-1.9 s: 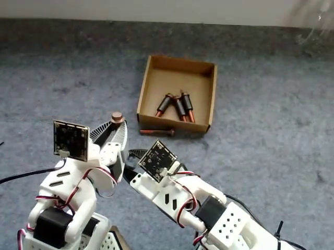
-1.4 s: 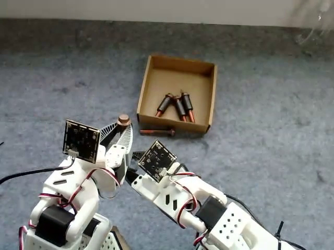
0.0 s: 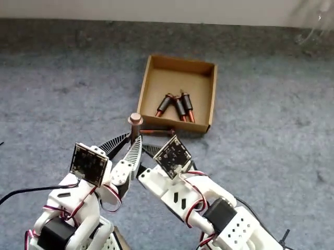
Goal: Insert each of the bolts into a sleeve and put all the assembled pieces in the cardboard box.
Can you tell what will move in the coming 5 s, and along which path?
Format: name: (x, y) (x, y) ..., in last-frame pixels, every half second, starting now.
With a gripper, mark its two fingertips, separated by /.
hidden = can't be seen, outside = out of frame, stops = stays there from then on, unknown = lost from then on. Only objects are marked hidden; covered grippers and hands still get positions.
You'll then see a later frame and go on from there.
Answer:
copper-coloured bolt: (136, 130) (136, 130) (138, 131) (151, 124) (173, 82) hidden hidden hidden hidden (198, 111) (199, 110)
black sleeve: hidden hidden (141, 140) (151, 127) (173, 85) hidden hidden hidden hidden (197, 109) (198, 108)
left gripper: (130, 133)/(140, 136) (128, 131)/(141, 135) (124, 128)/(142, 134) (121, 128)/(144, 136) (118, 126)/(141, 132) (115, 124)/(138, 129) (118, 125)/(140, 130) stops
right gripper: (133, 154)/(141, 144) (134, 147)/(143, 137) (137, 142)/(146, 131) (146, 128)/(158, 119) (164, 84)/(180, 79) (184, 86)/(197, 82) (193, 106)/(204, 104) (192, 112)/(203, 110) (191, 111)/(203, 109) (190, 109)/(204, 106) (187, 103)/(205, 100)

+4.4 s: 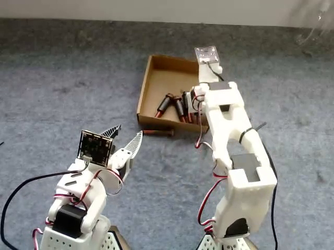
left gripper: (121, 125)/(142, 131) (121, 125)/(142, 131) (121, 125)/(142, 130) (120, 124)/(142, 129) (118, 125)/(139, 129) (110, 134)/(126, 135) (115, 137)/(128, 139) (129, 136)/(140, 143) (143, 135)/(152, 146) (148, 133)/(155, 144) (151, 131)/(157, 141)
right gripper: (190, 110)/(204, 107) (187, 104)/(204, 101) (197, 77)/(216, 75) (204, 71)/(223, 69) (207, 112)/(226, 108) (211, 162)/(229, 157) (213, 185)/(231, 179) (213, 189)/(230, 183) (213, 193)/(230, 187) stops

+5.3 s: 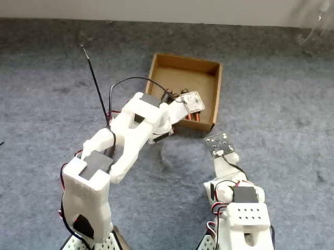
copper-coloured bolt: (196, 107) (196, 107) (196, 107) (196, 108) (195, 108) (192, 111) (189, 116) stops
black sleeve: (196, 105) (196, 105) (196, 105) (195, 105) (195, 106) (192, 109) (189, 113) stops
copper-coloured bolt: (158, 132) (133, 155) (127, 151) (128, 155) (130, 160) (130, 161) (130, 161) (130, 161) (130, 161) (128, 159) hidden
cardboard box: (183, 92) (183, 92) (183, 92) (182, 92) (182, 92) (178, 97) (174, 101) stops
bolt with black sleeve: (164, 101) (164, 101) (164, 101) (164, 101) (163, 101) (160, 108) (156, 114) stops
bolt with black sleeve: (178, 107) (178, 107) (178, 107) (178, 107) (178, 107) (175, 112) (172, 117) stops
bolt with black sleeve: (187, 104) (187, 104) (187, 104) (187, 104) (186, 104) (183, 108) (180, 113) stops
left gripper: (152, 130)/(158, 139) (133, 147)/(140, 153) (124, 145)/(134, 150) (129, 131)/(138, 136) (133, 117)/(143, 121) (133, 112)/(144, 116) (123, 105)/(134, 110) (113, 147)/(125, 155) (124, 153)/(133, 158) (127, 153)/(137, 159) (104, 147)/(114, 157)

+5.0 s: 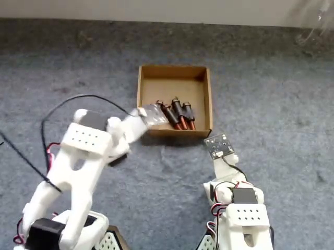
copper-coloured bolt: hidden (102, 145) (134, 170) (116, 171) (111, 179) stops
black sleeve: hidden (110, 154) (147, 188) (162, 205) (161, 204) hidden hidden hidden (158, 198) (159, 201) hidden
left gripper: (104, 147)/(114, 157) (99, 143)/(109, 148) (135, 161)/(145, 167) (114, 164)/(124, 171) (111, 170)/(121, 177) stops
right gripper: (212, 195)/(230, 189) (212, 195)/(230, 189) (212, 195)/(230, 189) (212, 195)/(230, 189) (182, 191)/(195, 178) (160, 214)/(162, 196) (160, 208)/(163, 191) (159, 203)/(165, 186) (159, 200)/(166, 184) (161, 207)/(163, 193) (166, 200)/(170, 190)

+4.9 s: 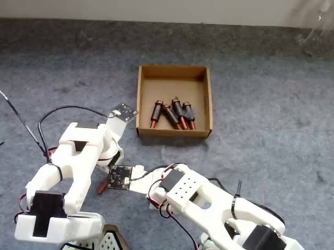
copper-coloured bolt: (111, 179) (111, 179) (109, 165) (108, 151) (108, 151) (108, 151) (111, 151) (116, 151) (116, 153) (114, 153) (112, 152)
left gripper: (111, 170)/(121, 176) (111, 170)/(121, 176) (103, 157)/(118, 158) (95, 145)/(116, 140) (96, 142)/(111, 151) (97, 140)/(101, 159) (104, 141)/(105, 160) (112, 143)/(113, 160) (111, 151)/(112, 168) (109, 152)/(113, 165) (107, 148)/(115, 155)
right gripper: (157, 206)/(159, 194) (202, 178)/(213, 174) stops

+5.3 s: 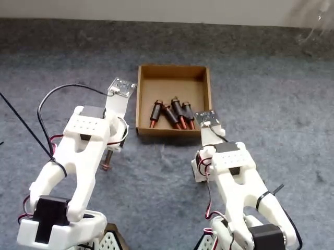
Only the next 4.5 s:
copper-coloured bolt: (110, 152) (111, 153) (113, 154) (106, 151) (100, 154) (101, 158) stops
black sleeve: hidden hidden hidden hidden (210, 184) (210, 184) (207, 186) (204, 190) (207, 195) (207, 195)
left gripper: (105, 146)/(116, 149) (106, 150)/(116, 154) (107, 153)/(116, 159) (99, 151)/(109, 158) (93, 154)/(102, 160) (94, 158)/(104, 163) stops
right gripper: (204, 177)/(215, 174) (204, 177)/(215, 174) (204, 177)/(215, 174) (204, 177)/(215, 174) (203, 178)/(218, 175) (200, 178)/(217, 173) (198, 178)/(215, 173) (195, 180)/(212, 173) (193, 189)/(210, 180) (199, 201)/(213, 190)

